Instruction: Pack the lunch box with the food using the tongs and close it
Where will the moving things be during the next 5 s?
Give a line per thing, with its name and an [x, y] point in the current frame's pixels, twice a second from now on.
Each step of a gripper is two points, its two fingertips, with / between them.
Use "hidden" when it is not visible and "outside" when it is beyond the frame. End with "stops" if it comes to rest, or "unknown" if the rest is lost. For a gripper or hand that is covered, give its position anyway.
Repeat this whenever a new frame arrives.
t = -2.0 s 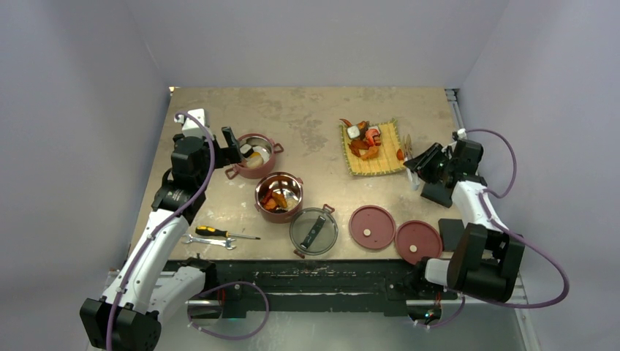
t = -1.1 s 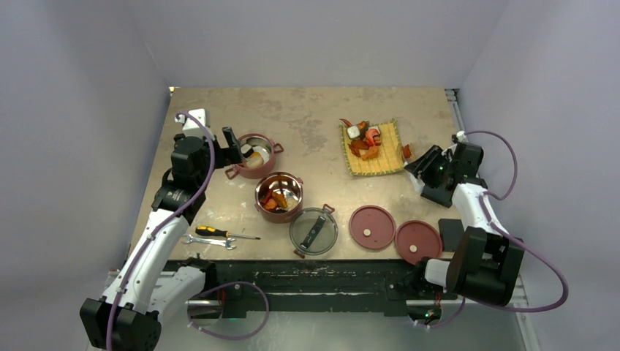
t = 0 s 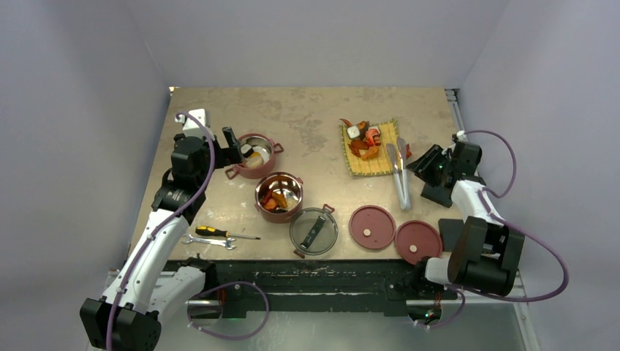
metal tongs: [400, 173] [393, 176] [389, 178] [389, 178] [391, 178] [392, 177] [383, 166] [354, 170] [334, 176] [334, 173] [336, 167]
robot's left gripper: [208, 145]/[239, 141] [208, 145]/[239, 142] [211, 146]/[242, 143] [212, 146]/[242, 143] [212, 146]/[242, 143] [212, 146]/[242, 143] [213, 146]/[243, 144] [255, 139]/[279, 140] [288, 134]/[309, 135] [292, 150]/[313, 151] [289, 147]/[312, 148]
robot's right gripper: [409, 166]/[416, 172] [409, 163]/[417, 171] [398, 174]/[410, 182] [381, 180]/[400, 188] [382, 180]/[401, 186] [387, 182]/[397, 185] [380, 165]/[390, 167] [348, 173]/[356, 171] [327, 183]/[334, 179] [322, 176]/[329, 172] [330, 172]/[337, 169]

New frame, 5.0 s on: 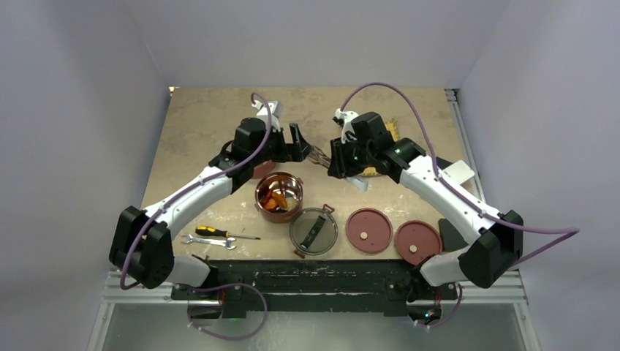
metal tongs: [336, 167] [365, 152] [363, 146] [362, 144] [364, 143] [364, 141] [363, 142] [360, 141] [360, 137] [356, 132] [307, 149]
black and white sushi piece: hidden [354, 132] [353, 132] [353, 132] [353, 131] hidden hidden [350, 126] [349, 124] [343, 119] [289, 136]
robot's left gripper: [289, 146]/[312, 148] [260, 123]/[289, 125] [261, 132]/[289, 135] [261, 132]/[289, 135] [261, 133]/[289, 136] [261, 133]/[290, 136] [263, 133]/[291, 137] [263, 134]/[291, 137] [263, 134]/[291, 137] [252, 130]/[279, 131] [215, 127]/[243, 121]
robot's right gripper: [330, 171]/[338, 168] [361, 157]/[370, 156] [359, 152]/[370, 151] [360, 151]/[370, 150] [362, 149]/[372, 148] [361, 148]/[375, 146] [358, 148]/[371, 146] [358, 146]/[367, 144] [356, 142]/[365, 141] [357, 132]/[366, 131] [305, 153]/[313, 150]

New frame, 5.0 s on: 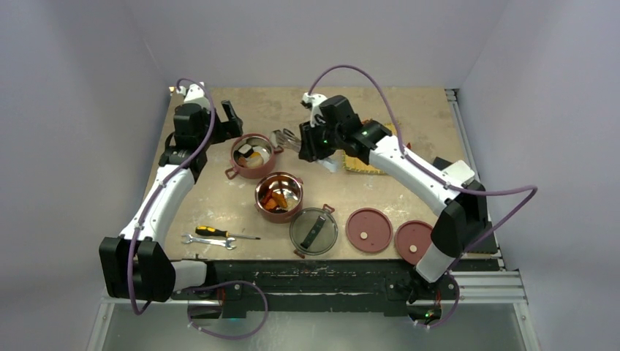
metal tongs: [304, 150] [293, 151] [281, 152] [279, 153] [288, 150] [319, 141] [373, 140] [381, 143] [381, 146] [379, 166] [375, 175]
black and white sushi piece: [285, 137] [275, 139] [265, 141] [264, 147] stops
robot's right gripper: [302, 154]/[310, 150] [278, 158]/[287, 154] [280, 155]/[288, 151] [279, 157]/[288, 153] [275, 157]/[287, 151] [286, 145]/[299, 139] [366, 141]/[380, 142] [374, 146]/[387, 147] [375, 143]/[390, 144] stops

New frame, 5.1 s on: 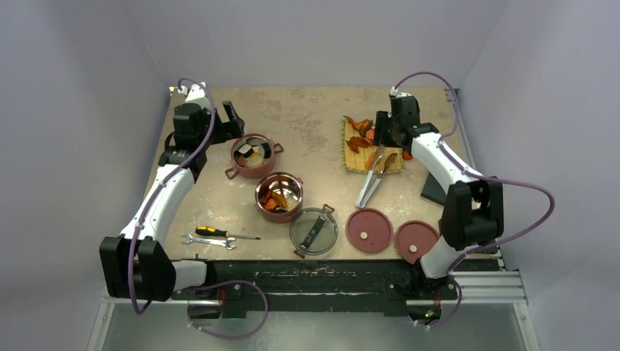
metal tongs: [375, 175] [375, 175] [375, 175] [374, 170] [368, 156] [355, 161] [342, 166] [331, 170] stops
robot's right gripper: [376, 140]/[392, 141] [390, 168]/[401, 174] [378, 178]/[386, 183] [380, 176]/[380, 176] [361, 154]/[361, 154] [337, 164]/[337, 164] [337, 165]/[337, 165] [332, 160]/[346, 158] [348, 210]/[358, 212] [347, 215]/[356, 217] [347, 221]/[356, 223]

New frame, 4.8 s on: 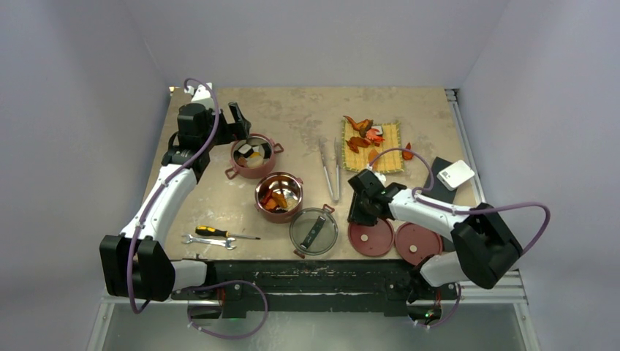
round maroon lid: [371, 234] [369, 229] [366, 206] [293, 164] [287, 174] [282, 186] [279, 194] stops
robot's left gripper: [222, 127]/[249, 123] [222, 127]/[249, 123] [221, 126]/[248, 122] [214, 127]/[243, 122] [207, 126]/[236, 120] [208, 126]/[237, 120] [210, 126]/[239, 120] [210, 126]/[239, 120] [222, 154]/[249, 151] [250, 187]/[271, 185] [251, 198]/[265, 195]
robot's right gripper: [349, 220]/[358, 222] [348, 220]/[348, 220] [348, 195]/[348, 195] [276, 162]/[276, 162] [260, 194]/[260, 194] [261, 200]/[261, 200] [259, 203]/[259, 203] [255, 203]/[266, 198] [279, 177]/[300, 169] [290, 170]/[311, 160] [283, 192]/[304, 181]

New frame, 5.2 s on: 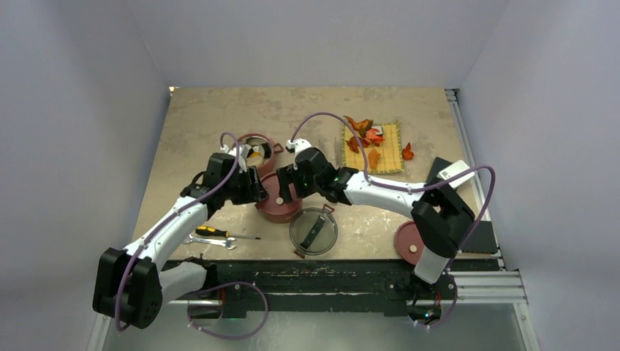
black and white sushi piece: [265, 150] [265, 150] hidden [265, 150] [266, 155] [264, 162] [259, 160] [267, 154] [292, 158] [306, 180] [306, 182]
round maroon lid: [279, 194] [288, 191] [294, 187] stops
maroon steel container: [279, 197] [288, 194] [294, 191] stops
maroon container with side latches: [254, 156] [254, 156] [254, 156] [254, 156] [254, 158] [252, 161] [245, 158] [254, 151] [279, 154] [294, 176] [294, 178]
robot's left gripper: [255, 196]/[267, 195] [267, 187]/[277, 186] [266, 174]/[280, 173] [222, 157]/[241, 152] [227, 166]/[239, 162] [230, 163]/[234, 162] [220, 154]/[224, 153] [221, 147]/[225, 146] [258, 149]/[262, 148] [269, 171]/[272, 170] [269, 174]/[273, 173]
robot's right gripper: [282, 193]/[303, 184] [291, 198]/[313, 192] [302, 197]/[326, 193] [306, 164]/[333, 160] [322, 160]/[347, 153] [325, 164]/[350, 157] [327, 164]/[352, 158] [332, 162]/[358, 157] [334, 161]/[361, 156] [332, 163]/[359, 159] [328, 167]/[354, 163]

